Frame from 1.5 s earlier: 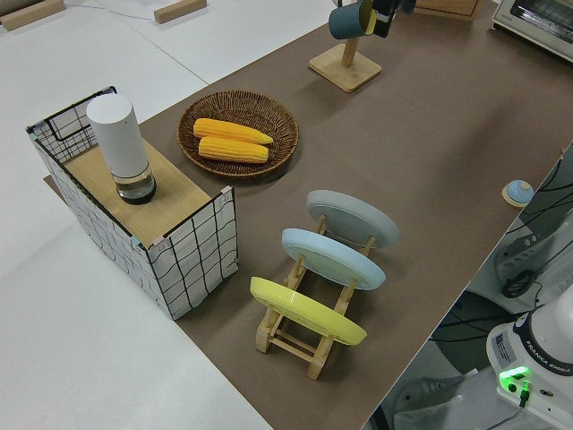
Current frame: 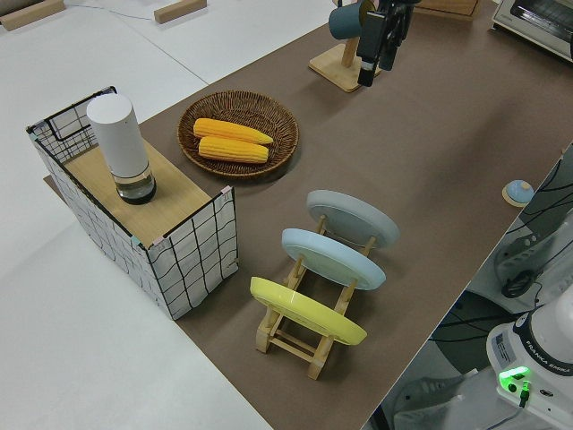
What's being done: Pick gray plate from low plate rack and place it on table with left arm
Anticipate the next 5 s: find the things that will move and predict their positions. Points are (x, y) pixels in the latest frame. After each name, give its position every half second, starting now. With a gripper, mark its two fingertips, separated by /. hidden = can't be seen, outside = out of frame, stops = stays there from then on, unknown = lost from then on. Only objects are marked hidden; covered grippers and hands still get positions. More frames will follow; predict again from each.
gray plate: (353, 219) (353, 219) (353, 219) (352, 218) (351, 217) (356, 193) (372, 157) (385, 145) (381, 165) (373, 181) (373, 181)
robot's left gripper: (382, 70)/(364, 84) (364, 134)/(345, 141) (359, 183)/(341, 194) (353, 203)/(341, 211) (345, 211)/(343, 212) (345, 188)/(344, 189) (372, 147)/(371, 149) (376, 144)/(375, 146) (380, 153)/(374, 163) (379, 126)/(363, 149) (372, 74)/(355, 96)

